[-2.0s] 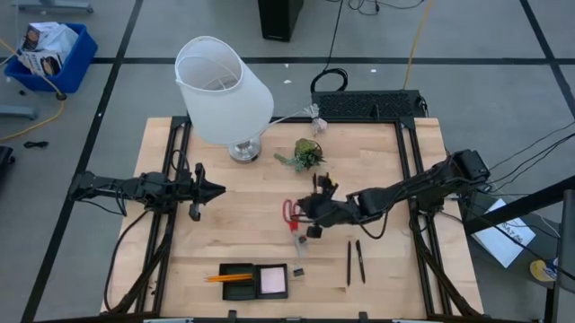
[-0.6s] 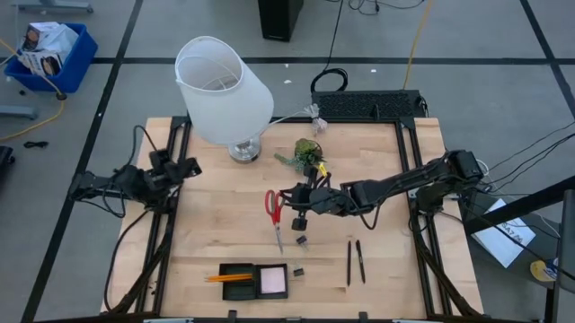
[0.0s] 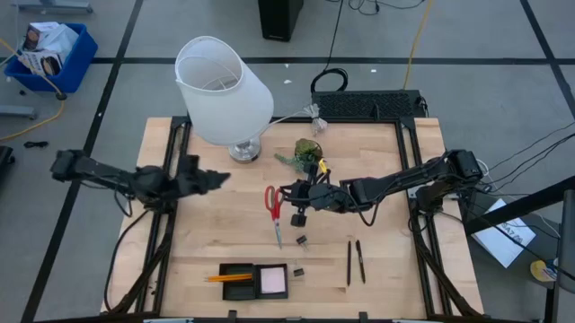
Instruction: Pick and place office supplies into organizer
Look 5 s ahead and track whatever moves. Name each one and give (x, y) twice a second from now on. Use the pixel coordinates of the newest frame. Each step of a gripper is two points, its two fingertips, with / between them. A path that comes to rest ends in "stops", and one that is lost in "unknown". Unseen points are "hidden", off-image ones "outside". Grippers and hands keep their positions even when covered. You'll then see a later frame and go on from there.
red-handled scissors: (274, 211) (278, 211) (280, 210) (282, 211) (282, 214) (282, 216) (278, 217) (261, 223) (240, 237) (232, 250) (240, 257)
robot's left gripper: (232, 175)/(230, 175) (254, 181)/(254, 181) (257, 194)/(257, 191) (272, 201)/(274, 200) (276, 201)/(280, 201) (277, 201)/(277, 201) (273, 199)/(273, 199) (255, 208)/(255, 208) (229, 230)/(228, 232) (226, 236)/(226, 238) (230, 255)/(229, 259)
robot's right gripper: (279, 188)/(279, 187) (282, 188)/(282, 187) (284, 188)/(284, 187) (284, 189)/(285, 188) (284, 192)/(284, 191) (284, 195)/(284, 193) (300, 188)/(301, 182) (328, 169)/(331, 165) (325, 178)/(327, 174) (328, 166)/(330, 162) (329, 164)/(331, 160)

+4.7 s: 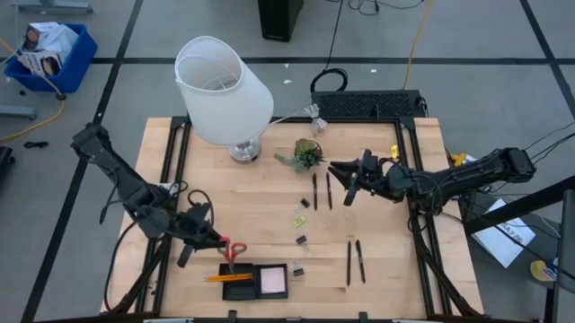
red-handled scissors: (232, 253) (246, 260) stops
robot's left gripper: (227, 244)/(226, 246) (232, 257)/(232, 258) (238, 225)/(238, 226) (263, 201)/(263, 204) (278, 191)/(281, 193) (280, 189)/(282, 190) (281, 194)/(282, 194) stops
robot's right gripper: (328, 166)/(330, 162) (329, 164)/(331, 160) (329, 162)/(330, 161) (326, 177)/(327, 174) (333, 194)/(332, 192) (326, 196)/(326, 194) (316, 222)/(316, 218) (303, 229)/(302, 222) (303, 228)/(299, 219) (301, 223)/(297, 212) (302, 228)/(298, 220)

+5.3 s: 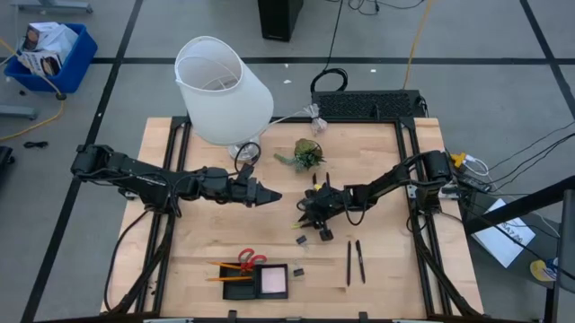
yellow-green binder clip: (296, 225) (296, 224) (294, 219) (293, 215) (293, 220) (287, 235) stops
robot's left gripper: (281, 197)/(282, 195) (281, 197)/(282, 195) (281, 199)/(282, 197) (280, 206)/(281, 203) (278, 210)/(280, 206) (281, 213)/(284, 209) (285, 215)/(288, 212) (286, 209)/(289, 207) (284, 215)/(286, 214) (273, 229)/(273, 229) (264, 214)/(262, 213)
robot's right gripper: (301, 226)/(300, 223) (297, 224)/(297, 222) (294, 218)/(293, 216) (293, 213)/(293, 211) (299, 216)/(298, 214) (297, 212)/(297, 211) (306, 222)/(306, 220) (310, 225)/(314, 217) (299, 235)/(305, 224) (292, 240)/(301, 231) (298, 244)/(307, 234)

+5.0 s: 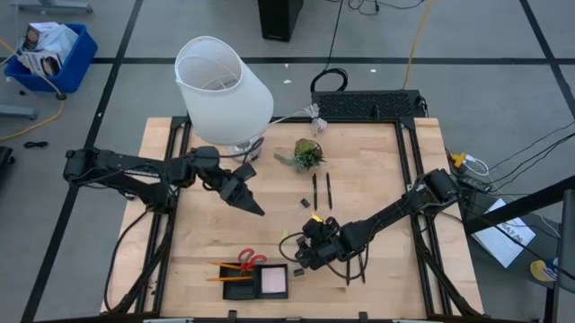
black binder clip: (302, 241) (301, 235) (300, 229) hidden hidden hidden hidden hidden hidden hidden hidden
robot's left gripper: (264, 213)/(262, 213) (262, 206)/(260, 205) (262, 207)/(259, 206) (264, 205)/(261, 204) (268, 197)/(266, 196) (270, 195)/(268, 195) stops
robot's right gripper: (297, 244)/(306, 234) (294, 246)/(303, 236) (303, 245)/(309, 232) (308, 244)/(305, 230) (305, 235)/(298, 223) (306, 231)/(299, 219) (303, 233)/(297, 222) (302, 234)/(296, 223) (305, 233)/(299, 223) (305, 232)/(300, 222) (312, 233)/(306, 223)

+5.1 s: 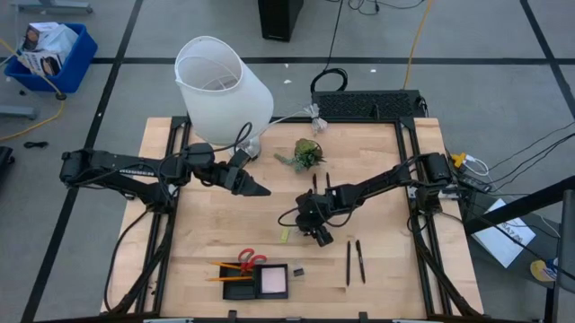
black binder clip: hidden hidden hidden (300, 210) (296, 209) (294, 209) (293, 209) (292, 210) (292, 211) (286, 225) (281, 239)
robot's left gripper: (271, 193)/(269, 191) (272, 188)/(270, 187) (272, 187)/(270, 186) (270, 200)/(269, 198) (268, 199)/(272, 197) (280, 207)/(283, 205) (284, 212)/(287, 209) (286, 209)/(287, 208) (286, 210)/(286, 210) (284, 218)/(284, 218) (278, 234)/(278, 234)
robot's right gripper: (313, 234)/(307, 224) (312, 232)/(309, 225) (303, 226)/(300, 218) (294, 214)/(294, 205) (290, 213)/(291, 204) (288, 213)/(289, 203) (288, 213)/(288, 203) (287, 214)/(287, 205) (286, 215)/(287, 204) (288, 224)/(289, 211) (306, 225)/(307, 213)

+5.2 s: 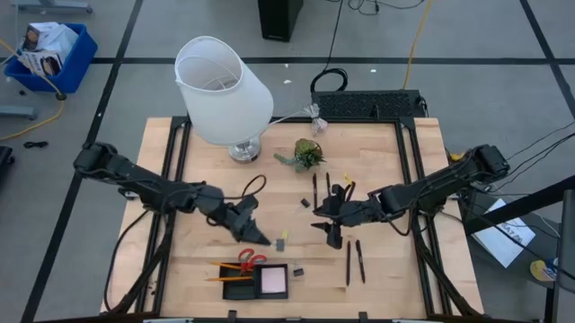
black binder clip: (279, 245) (254, 263) (225, 288) (217, 295) (222, 289) hidden hidden hidden (248, 288) stops
robot's left gripper: (270, 245)/(270, 245) (245, 261)/(245, 261) (215, 289)/(215, 289) (210, 289)/(210, 289) (222, 295)/(222, 295) (221, 303)/(221, 304) (231, 293)/(231, 294) (233, 290)/(233, 294) (242, 277)/(243, 281) (265, 253)/(266, 255) (297, 216)/(299, 217)
robot's right gripper: (311, 225)/(312, 213) (318, 226)/(319, 214) (329, 226)/(329, 215) (345, 223)/(345, 212) stops

